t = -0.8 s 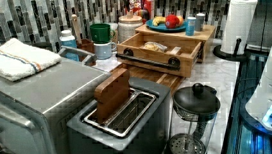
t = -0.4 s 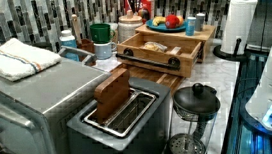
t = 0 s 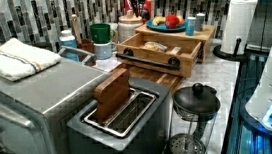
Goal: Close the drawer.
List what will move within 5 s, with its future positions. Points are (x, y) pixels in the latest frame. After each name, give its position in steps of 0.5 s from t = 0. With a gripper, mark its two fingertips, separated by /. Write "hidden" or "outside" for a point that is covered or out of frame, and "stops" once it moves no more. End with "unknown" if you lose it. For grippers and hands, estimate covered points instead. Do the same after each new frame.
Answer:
wooden drawer with black handle: (159, 54) (159, 54) (159, 54) (159, 54) (159, 54) (159, 54) (159, 53) (161, 51) (166, 48) (170, 44) (171, 44)
black robot gripper: (137, 18)/(141, 17) (128, 23)/(147, 19) (118, 35)/(139, 32) (118, 52)/(127, 49) (124, 61)/(126, 59) (138, 68)/(140, 66) (143, 69)/(145, 67) (147, 66)/(149, 64) (153, 60)/(155, 58) (160, 53)/(161, 51) (161, 52)/(162, 50)

